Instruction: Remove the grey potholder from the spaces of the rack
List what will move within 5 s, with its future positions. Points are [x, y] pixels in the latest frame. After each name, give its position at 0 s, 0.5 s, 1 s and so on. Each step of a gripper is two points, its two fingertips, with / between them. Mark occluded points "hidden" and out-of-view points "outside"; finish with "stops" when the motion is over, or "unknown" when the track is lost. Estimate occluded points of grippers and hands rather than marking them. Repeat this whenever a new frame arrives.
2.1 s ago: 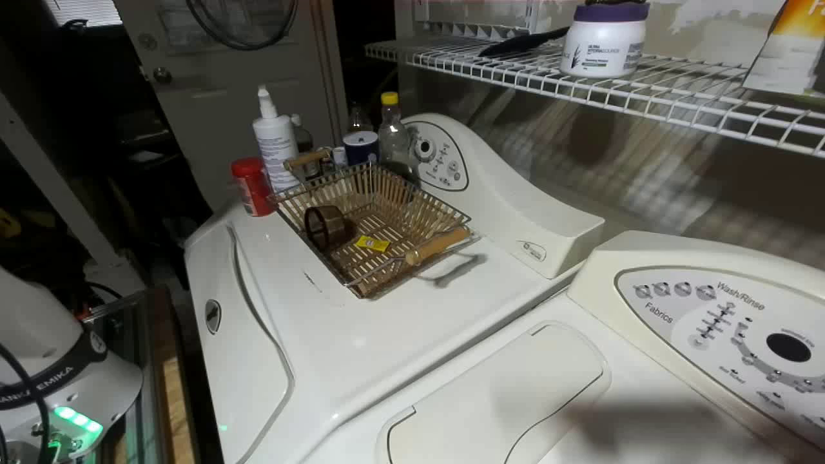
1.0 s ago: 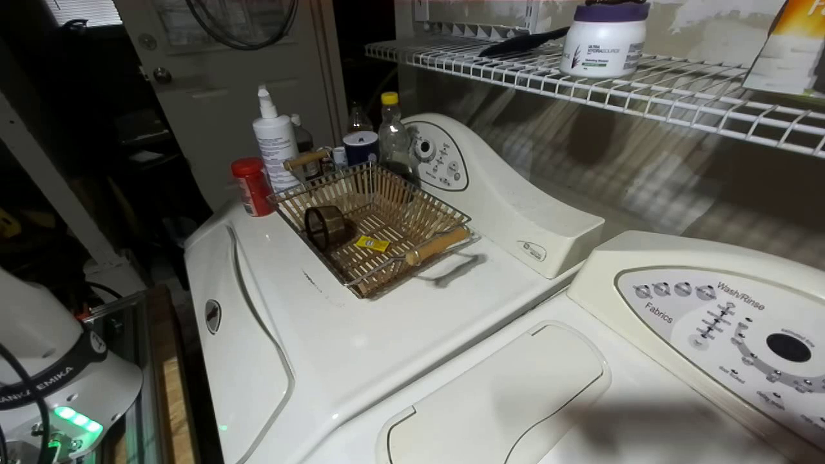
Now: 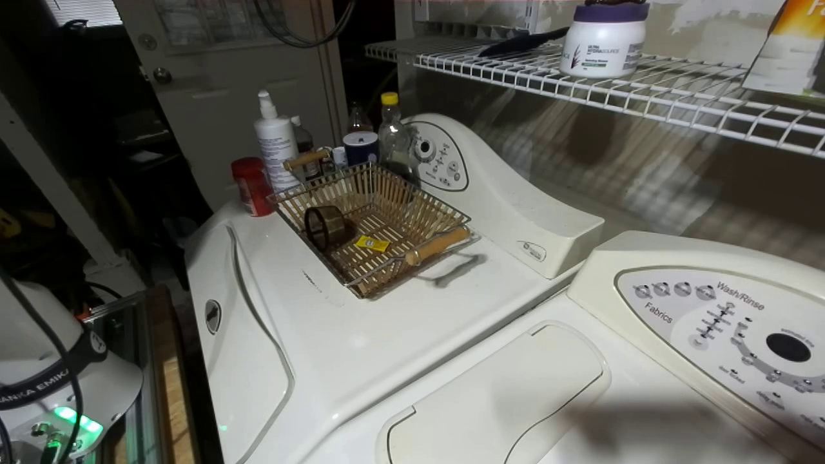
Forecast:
dark grey potholder: [523, 43] [523, 43] [523, 43] [523, 43] [523, 43] [522, 40] [521, 37] [513, 43] [507, 36] [502, 17] [497, 7]
robot gripper: outside [458, 10]/[500, 3] [477, 21]/[518, 13] [495, 35]/[535, 30] [496, 41]/[531, 36] [505, 42]/[522, 38] [505, 39]/[516, 36] [493, 34]/[502, 31] [485, 20]/[494, 17] outside outside

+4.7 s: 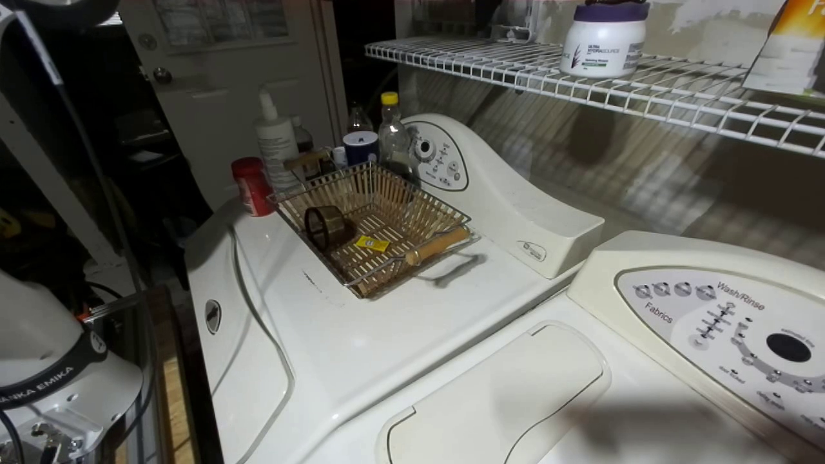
dark grey potholder: [499, 9] [495, 5] [491, 4] [488, 14] [484, 19] [479, 15] [469, 8] [458, 20] [478, 28] [479, 39] [480, 48]

